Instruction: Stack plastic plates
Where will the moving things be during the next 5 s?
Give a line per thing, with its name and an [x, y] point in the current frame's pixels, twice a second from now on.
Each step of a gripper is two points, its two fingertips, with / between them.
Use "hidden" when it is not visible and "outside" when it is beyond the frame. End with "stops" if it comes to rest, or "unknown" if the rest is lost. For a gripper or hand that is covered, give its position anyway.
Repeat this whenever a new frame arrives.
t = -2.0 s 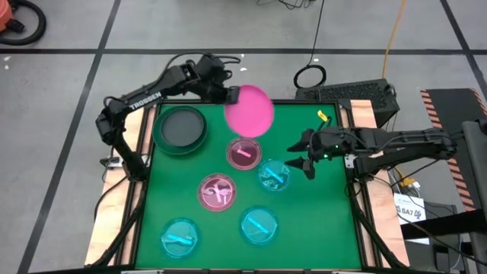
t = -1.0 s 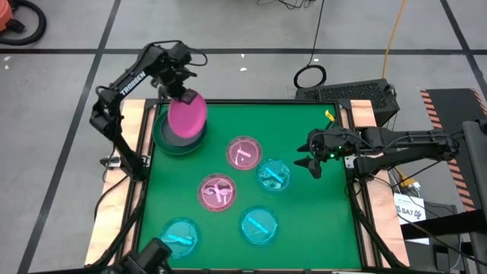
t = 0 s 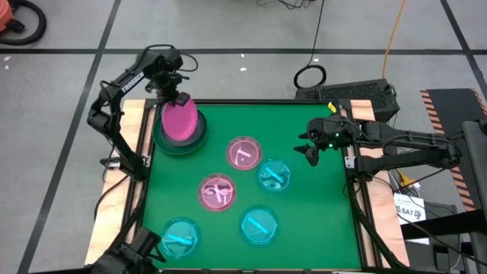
robot's left gripper: [172, 106]/[174, 107] [166, 103]/[175, 107] [182, 111]/[191, 116] [218, 131]/[225, 138] [232, 156]/[240, 164] [240, 163]/[249, 170] [237, 169]/[247, 176] [239, 181]/[247, 189] [243, 192]/[252, 201] [232, 181]/[238, 192] [239, 182]/[243, 189]
robot's right gripper: [294, 148]/[298, 137] [294, 148]/[298, 137] [294, 147]/[299, 138] [301, 152]/[309, 146] [306, 160]/[314, 154] [297, 171]/[305, 166] [294, 173]/[302, 168] [292, 173]/[300, 169] [295, 173]/[301, 170] [296, 174]/[302, 171] [291, 172]/[297, 170]

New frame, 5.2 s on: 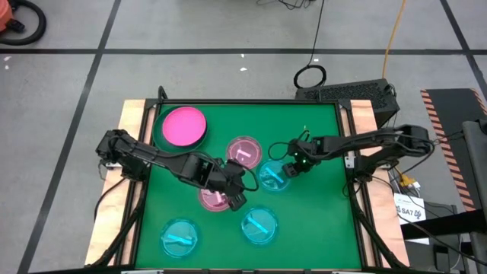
translucent blue plate: [274, 176] [274, 176] [272, 178] [269, 173] [266, 166] [264, 163] [263, 162] [263, 160] [259, 159] [250, 155] [223, 135]
robot's left gripper: [240, 182]/[243, 189] [232, 184]/[236, 191] [234, 177]/[237, 183] [234, 159]/[240, 166] [237, 145]/[246, 154] [239, 144]/[250, 148] [249, 151]/[259, 155] [252, 149]/[255, 150] [253, 149]/[253, 149] [243, 142]/[243, 142] [217, 121]/[217, 121]
robot's right gripper: [288, 175]/[293, 172] [288, 175]/[289, 174] [287, 172]/[287, 172] [288, 169]/[288, 169] [283, 163]/[283, 163] [282, 160]/[282, 160] [281, 158]/[281, 158] [281, 156]/[281, 156] [281, 155]/[283, 155] [282, 155]/[288, 153] [282, 158]/[287, 156]

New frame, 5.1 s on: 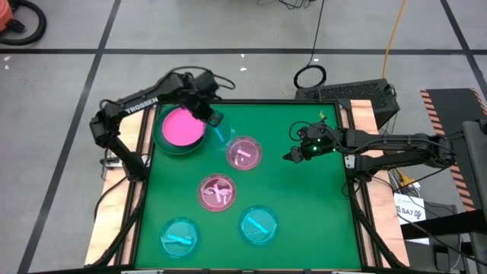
translucent blue plate: [218, 132] [199, 121] [180, 110] [182, 116] [183, 123] [184, 128] stops
translucent pink plate: [243, 153] [243, 153] [243, 153] [243, 153] [243, 153] [243, 153] [243, 153] [243, 153] [247, 148] [252, 140] [257, 132]
robot's left gripper: [210, 119]/[210, 119] [180, 104]/[180, 104] [172, 96]/[172, 97] [172, 108]/[173, 108] [169, 109]/[176, 112] [184, 116]/[192, 120] [201, 138]/[209, 143] [204, 152]/[212, 157] [204, 153]/[213, 159] [211, 146]/[220, 151] [227, 119]/[239, 119]
robot's right gripper: [282, 157]/[287, 155] [283, 153]/[288, 151] [283, 149]/[289, 148] [283, 148]/[289, 147] [283, 148]/[289, 147] [276, 153]/[283, 153] [262, 155]/[269, 155] [254, 156]/[260, 155] [258, 158]/[258, 158] [261, 145]/[261, 145] [276, 132]/[276, 132]

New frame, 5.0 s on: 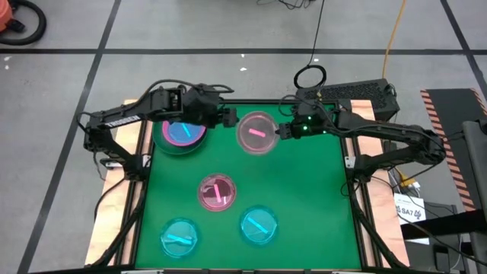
translucent pink plate: [257, 132] [258, 132] [258, 133] [258, 133] [254, 131] [236, 125] [209, 115] [190, 107] [182, 109] [181, 118] [181, 126]
robot's left gripper: [227, 119]/[239, 119] [236, 126]/[248, 129] [239, 125]/[246, 127] [242, 126]/[242, 126] [241, 124]/[242, 124] [224, 119]/[224, 119] [198, 100]/[198, 100] [177, 95]/[177, 95] [171, 95]/[171, 95] [170, 96]/[170, 96] [165, 117]/[165, 117]
robot's right gripper: [276, 132]/[276, 132] [276, 131]/[276, 131] [276, 132]/[276, 132] [276, 132]/[276, 132] [275, 132]/[279, 132] [277, 140]/[285, 138] [287, 145]/[295, 142] [291, 146]/[299, 142] [291, 145]/[299, 141] [290, 141]/[298, 137] [286, 136]/[294, 132]

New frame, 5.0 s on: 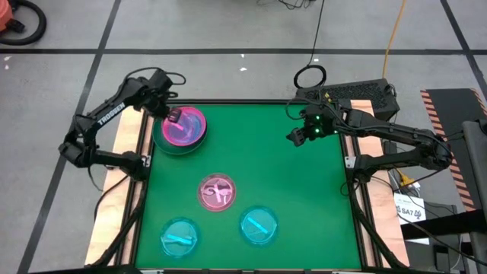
translucent blue plate: [259, 225] [259, 225] [259, 225] [259, 225] [259, 225] [259, 225] [259, 225] [258, 220] [258, 205] [258, 186] [261, 164]
robot's left gripper: [165, 117]/[165, 117] [168, 113]/[170, 113] [166, 114]/[172, 115] [192, 140]/[196, 142] [205, 161]/[209, 164] [211, 163]/[216, 165] [212, 161]/[216, 164] [211, 159]/[215, 162] [211, 157]/[215, 159] [211, 156]/[218, 159] [222, 144]/[232, 144]
robot's right gripper: [286, 136]/[294, 132] [286, 137]/[294, 133] [287, 141]/[294, 137] [288, 155]/[296, 152] [280, 179]/[287, 173] [269, 202]/[275, 195] [267, 213]/[272, 207] [270, 213]/[272, 210] [270, 208]/[270, 208] [272, 173]/[272, 173] [277, 152]/[277, 152]

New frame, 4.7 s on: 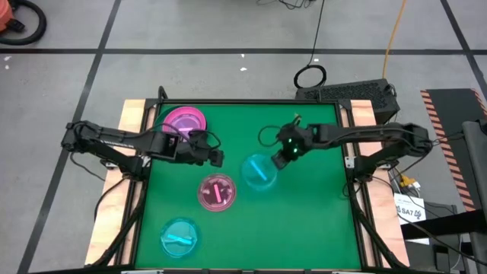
translucent blue plate: [259, 171] [262, 160] [262, 155] [263, 154] [263, 151] [264, 152] [246, 143] [220, 134] [183, 124] stops
robot's left gripper: [215, 153]/[225, 155] [224, 146]/[234, 145] [239, 150]/[249, 150] [245, 153]/[253, 154] [247, 153]/[249, 153] [247, 152]/[247, 152] [240, 145]/[241, 145] [198, 131]/[199, 131] [167, 122]/[167, 122] [162, 121]/[167, 121] [165, 124]/[172, 124]
robot's right gripper: [274, 161]/[274, 161] [278, 150]/[278, 150] [278, 146]/[278, 146] [278, 145]/[278, 145] [278, 143]/[278, 143] [278, 143]/[281, 142] [286, 148]/[294, 145] stops

